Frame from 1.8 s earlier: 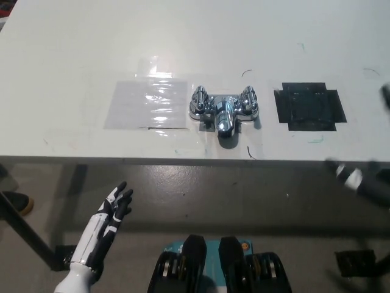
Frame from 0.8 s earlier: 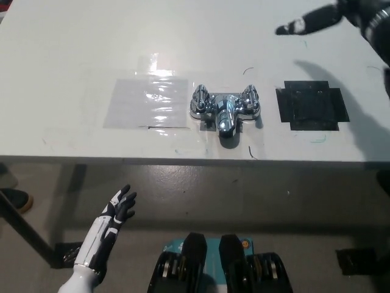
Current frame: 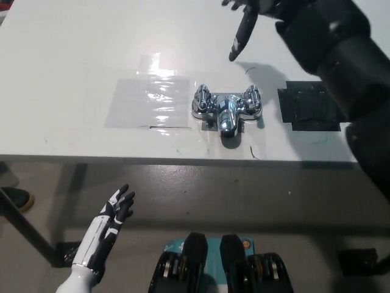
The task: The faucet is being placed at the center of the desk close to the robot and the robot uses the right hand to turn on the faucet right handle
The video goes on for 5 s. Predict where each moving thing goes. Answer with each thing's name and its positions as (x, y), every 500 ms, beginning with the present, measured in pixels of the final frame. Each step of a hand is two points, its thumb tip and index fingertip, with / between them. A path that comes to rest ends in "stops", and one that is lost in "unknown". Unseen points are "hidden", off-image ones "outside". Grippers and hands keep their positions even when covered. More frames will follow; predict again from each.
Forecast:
left hand: (132, 201)/(127, 186) (131, 200)/(127, 184) (131, 200)/(126, 184) (131, 199)/(126, 183) (131, 199)/(126, 183) (130, 197)/(125, 181) (130, 195)/(125, 179) (129, 193)/(124, 178) (129, 193)/(124, 177) stops
right hand: (231, 60)/(222, 4) (243, 82)/(236, 31) (249, 100)/(241, 53) (250, 105)/(242, 66) (248, 106)/(246, 68) (246, 104)/(250, 63) (248, 104)/(255, 67) (252, 106)/(261, 78) (253, 104)/(266, 69) (252, 100)/(268, 63) (257, 101)/(273, 68)

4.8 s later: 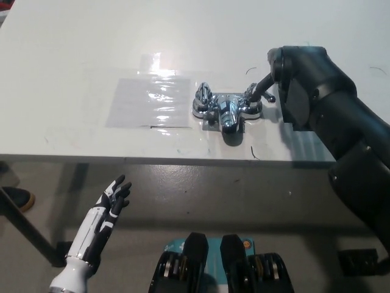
left hand: (129, 192)/(124, 176) (129, 188)/(124, 173) (129, 187)/(124, 172) (129, 187)/(124, 172) (129, 188)/(124, 172) (130, 190)/(125, 174) (130, 194)/(125, 177) (132, 186)/(128, 170) (135, 172)/(131, 156) (136, 167)/(132, 151) (131, 189)/(127, 173)
right hand: (252, 100)/(270, 63) (267, 103)/(281, 73) (285, 103)/(298, 73) (289, 110)/(307, 69) (299, 78)/(316, 28) (302, 71)/(326, 14) (306, 119)/(335, 62) (314, 136)/(351, 76) (319, 131)/(379, 54) (310, 192)/(370, 118) (305, 234)/(343, 189)

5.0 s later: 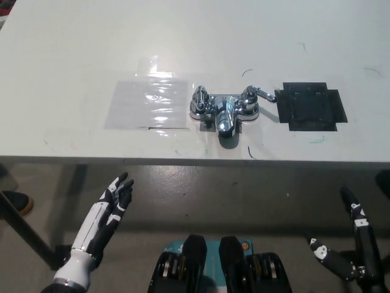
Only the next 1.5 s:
left hand: (131, 189)/(127, 173) (119, 183)/(113, 167) (119, 189)/(113, 173) (118, 193)/(113, 178)
right hand: (305, 234)/(343, 189) (302, 234)/(344, 183) (297, 233)/(337, 183) (296, 233)/(336, 185)

